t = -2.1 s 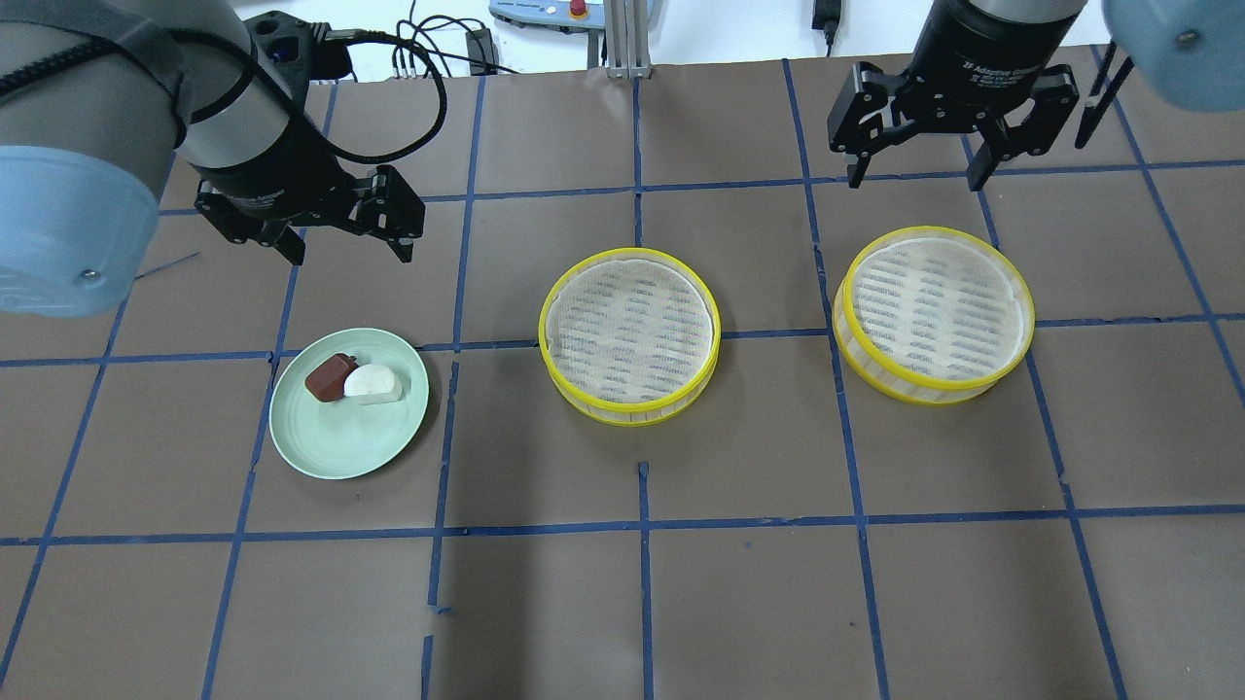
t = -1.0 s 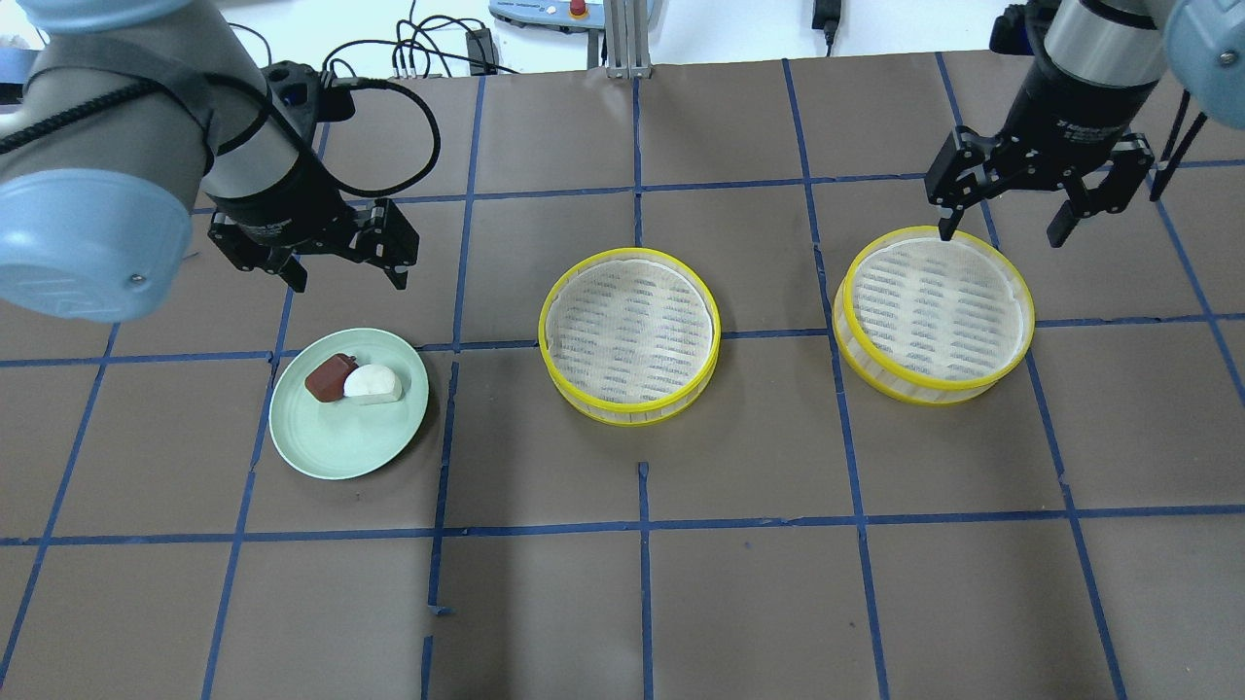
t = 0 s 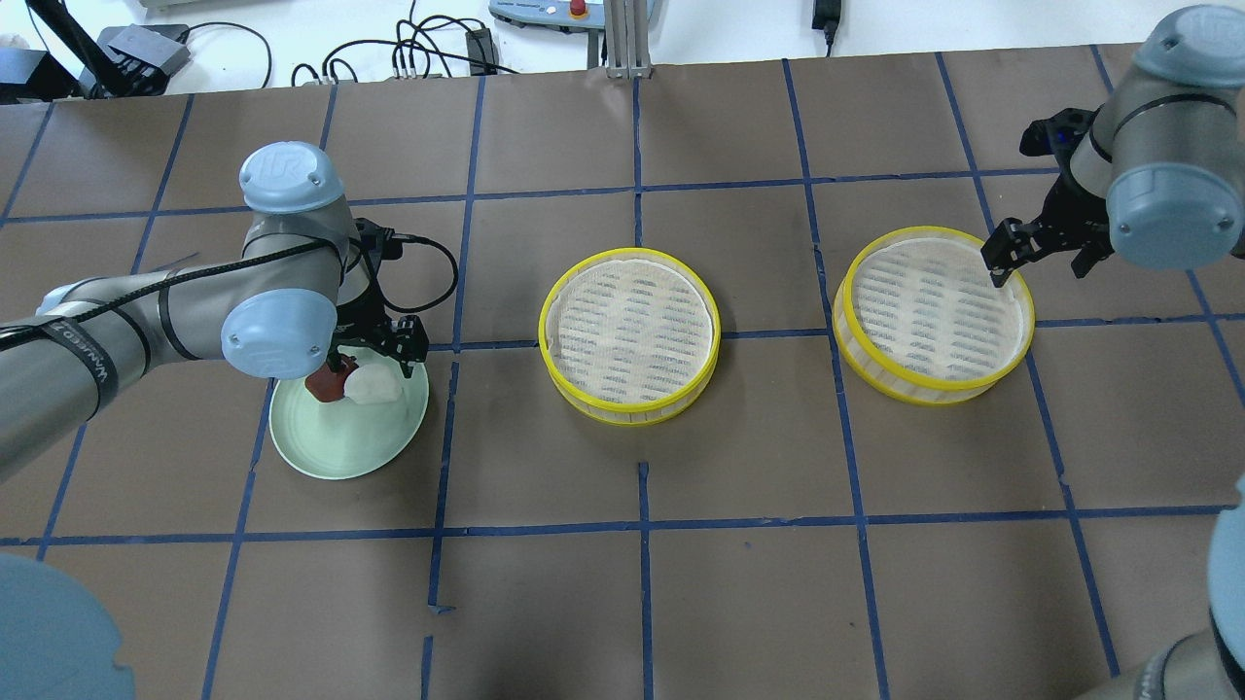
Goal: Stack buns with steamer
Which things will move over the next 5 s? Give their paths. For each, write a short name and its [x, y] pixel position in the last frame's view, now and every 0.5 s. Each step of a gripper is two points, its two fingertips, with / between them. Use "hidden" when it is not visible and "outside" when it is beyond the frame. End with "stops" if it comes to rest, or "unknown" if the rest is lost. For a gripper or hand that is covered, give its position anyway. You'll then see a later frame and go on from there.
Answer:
white bun: [373, 385] [373, 385] [374, 383] [375, 381] [377, 371] [381, 344] [426, 310] [548, 285] [589, 297] [589, 307] [589, 307]
yellow-rimmed steamer basket: [934, 313] [934, 313] [938, 300] [944, 286] [935, 272] [895, 259] [868, 251] [857, 250] [836, 251] [778, 251] [688, 248]
robot's left gripper: [342, 371]/[410, 376] [353, 382]/[403, 386] [340, 366]/[407, 371] [341, 378]/[412, 382] [360, 388]/[401, 391] [374, 356]/[381, 356] [421, 307]/[427, 307] [564, 293]/[570, 291] [589, 303]/[629, 293] [492, 275]/[565, 268] [342, 317]/[413, 321]
robot's right gripper: [999, 279]/[1074, 271] [985, 297]/[1047, 291] [1013, 299]/[1025, 297] [1019, 281]/[1025, 280] [1029, 256]/[1035, 256] [964, 255]/[969, 256] [953, 261]/[959, 262] [946, 258]/[952, 259] [925, 254]/[931, 255] [893, 253]/[899, 254] [780, 251]/[787, 252]

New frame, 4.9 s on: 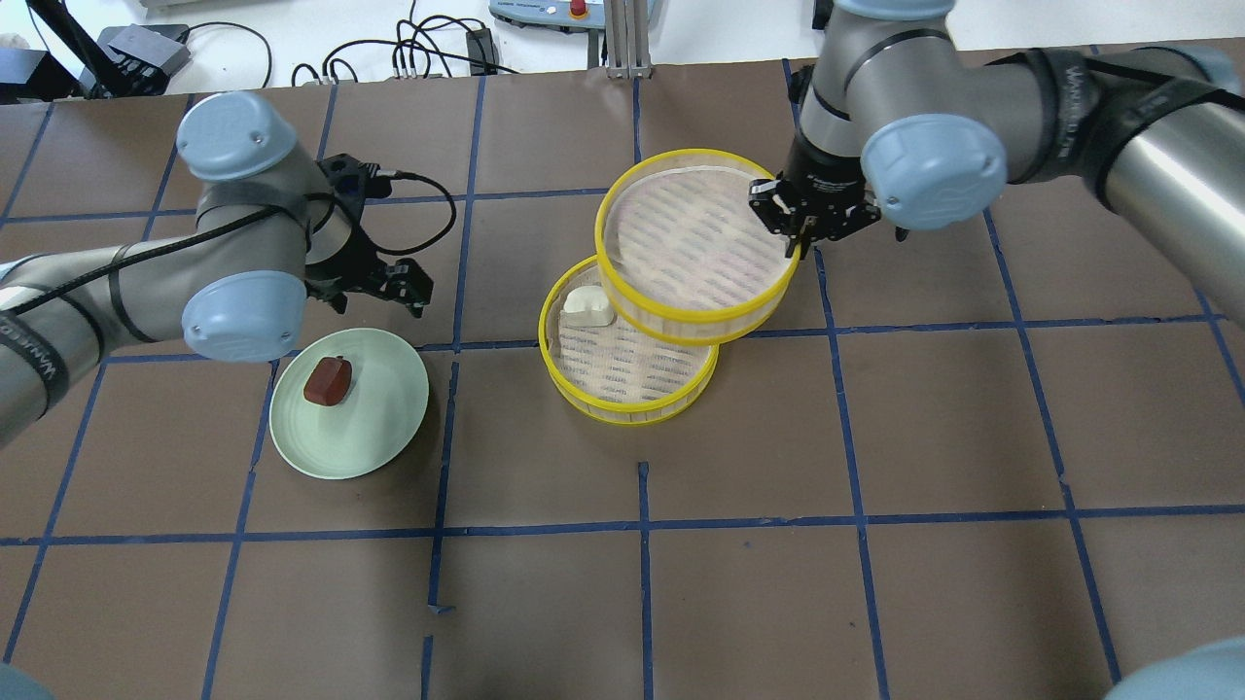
brown bun: [329, 379] [329, 379] [331, 376] [332, 355] [331, 309] [358, 281] [383, 269] [416, 269] [479, 269] [546, 274] [583, 299]
yellow-rimmed steamer basket: [696, 247] [624, 258] [619, 278] [617, 310] [621, 308] stops
robot's left gripper: [353, 309]/[424, 313] [297, 363]/[365, 368] [306, 396]/[346, 399] [330, 368]/[335, 368] [312, 329]/[317, 329] [367, 286]/[373, 285] [381, 280]/[387, 280] [404, 281]/[410, 280] [486, 271]/[492, 269] [591, 279]/[597, 276] [585, 299]/[635, 276]
robot's right gripper: [795, 250]/[801, 251] [715, 266]/[722, 267] [711, 292]/[717, 292] [713, 308]/[719, 308] [713, 300]/[719, 300] [718, 299]/[724, 299] [719, 306]/[725, 306] [718, 306]/[728, 306] [735, 252]/[799, 254] [838, 212]/[938, 219] [868, 207]/[981, 212]

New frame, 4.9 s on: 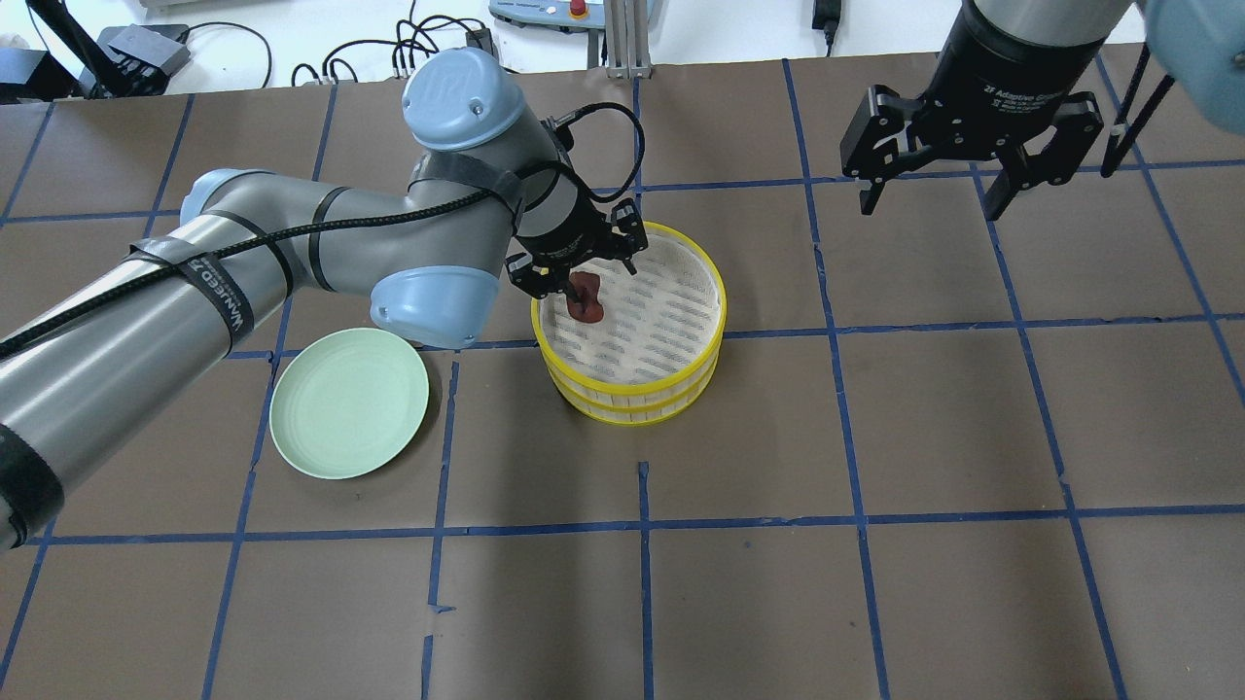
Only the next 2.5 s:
robot's left gripper: [588, 298]/[634, 276] [538, 276]/[614, 257] [374, 232]/[462, 229] [263, 271]/[370, 265] [259, 286]/[368, 281] [264, 300]/[372, 296]

